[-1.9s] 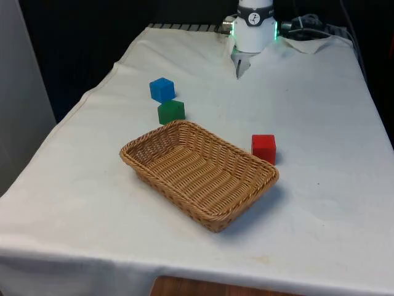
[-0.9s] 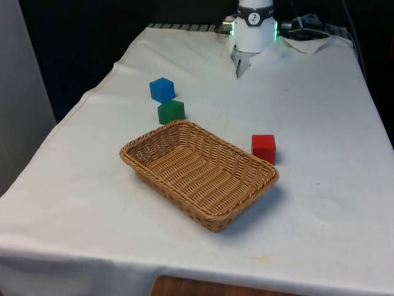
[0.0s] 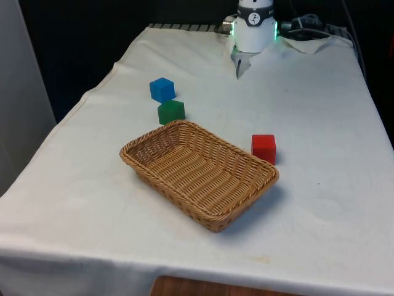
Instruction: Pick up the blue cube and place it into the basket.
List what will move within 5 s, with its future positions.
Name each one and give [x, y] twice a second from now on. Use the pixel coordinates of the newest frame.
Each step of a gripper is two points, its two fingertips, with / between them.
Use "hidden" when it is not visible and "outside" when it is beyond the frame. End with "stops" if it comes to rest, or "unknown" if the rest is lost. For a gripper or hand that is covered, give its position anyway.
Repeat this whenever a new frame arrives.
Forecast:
black robot gripper: outside [203, 7]/[243, 9] [191, 19]/[231, 21] [186, 30]/[224, 32] [183, 33]/[220, 35] [176, 40]/[211, 43] [168, 47]/[201, 50] [161, 53]/[193, 57] [155, 57]/[184, 63] [150, 62]/[177, 69] [147, 68]/[173, 77]

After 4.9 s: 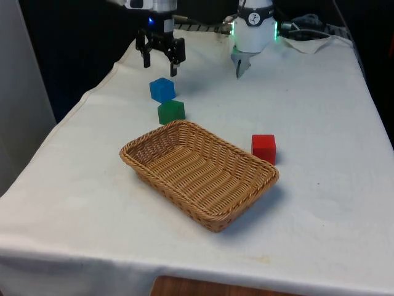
blue cube: [162, 90] [162, 90] [162, 90] [162, 90] [161, 90] [160, 89] [157, 86] [152, 80] [146, 74] [138, 73] [131, 81]
black robot gripper: [147, 67]/[173, 76] [146, 72]/[171, 82] [149, 76]/[172, 86] [152, 80]/[174, 91] [152, 81]/[170, 92] [153, 83]/[167, 94] [151, 80]/[163, 92] [146, 74]/[158, 86] [139, 67]/[152, 80] [132, 66]/[145, 80] [125, 74]/[138, 88]

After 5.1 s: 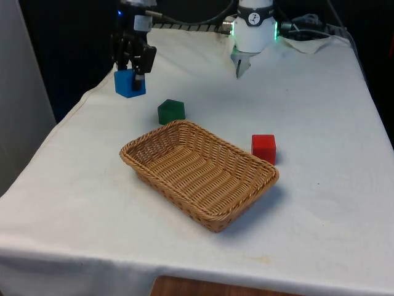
blue cube: [130, 83] [126, 80] [136, 88] [146, 96] [156, 104] [173, 119] [180, 138] [183, 162] [186, 173] stops
black robot gripper: [123, 75]/[137, 90] [118, 72]/[134, 87] [128, 80]/[144, 95] [137, 87]/[155, 104] [147, 94]/[166, 112] [163, 109]/[184, 128] [170, 128]/[191, 147] [174, 151]/[193, 170] [177, 162]/[194, 182] [171, 162]/[201, 181] [169, 155]/[201, 174]

